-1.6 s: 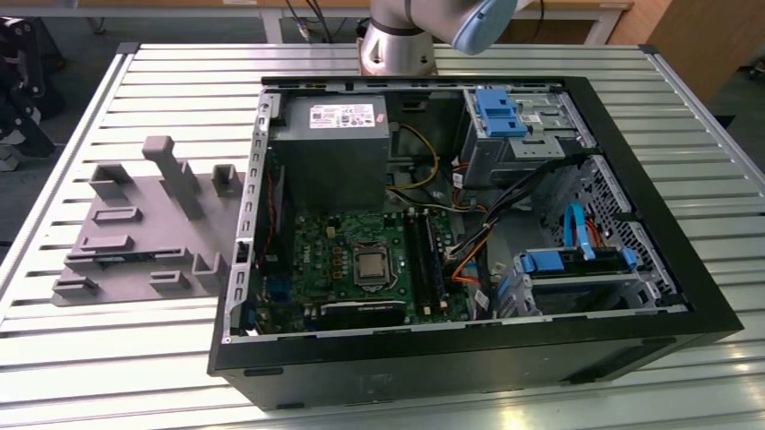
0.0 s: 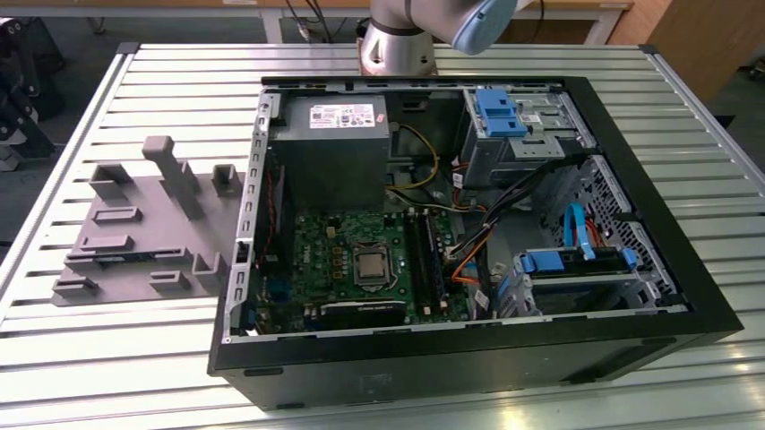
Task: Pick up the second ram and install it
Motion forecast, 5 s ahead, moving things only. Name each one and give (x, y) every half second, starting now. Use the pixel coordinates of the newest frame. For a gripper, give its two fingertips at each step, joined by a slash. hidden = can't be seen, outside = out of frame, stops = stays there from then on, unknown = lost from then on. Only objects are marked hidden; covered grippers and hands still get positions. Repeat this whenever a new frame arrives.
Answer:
gripper: (50, 170)/(49, 171) (50, 170)/(49, 171) (49, 172)/(49, 172) (52, 176)/(52, 176) (58, 181)/(57, 181) (59, 182)/(58, 182) (64, 175)/(54, 191) (66, 177)/(52, 198) (66, 178)/(53, 199) (67, 178)/(54, 200) (69, 178)/(52, 205)

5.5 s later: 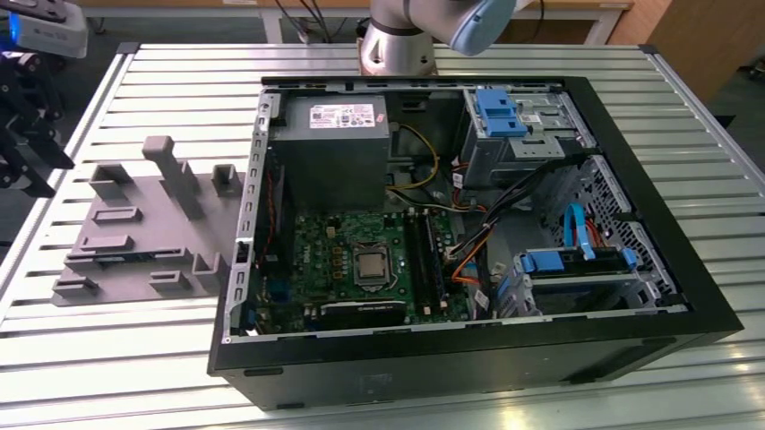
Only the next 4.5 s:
gripper: (69, 183)/(53, 210) (70, 186)/(55, 213) (71, 187)/(55, 213) (73, 190)/(58, 216) (74, 191)/(59, 217) (74, 191)/(59, 217) (79, 196)/(64, 222) (81, 199)/(68, 225) (84, 202)/(71, 228) (88, 207)/(76, 233)

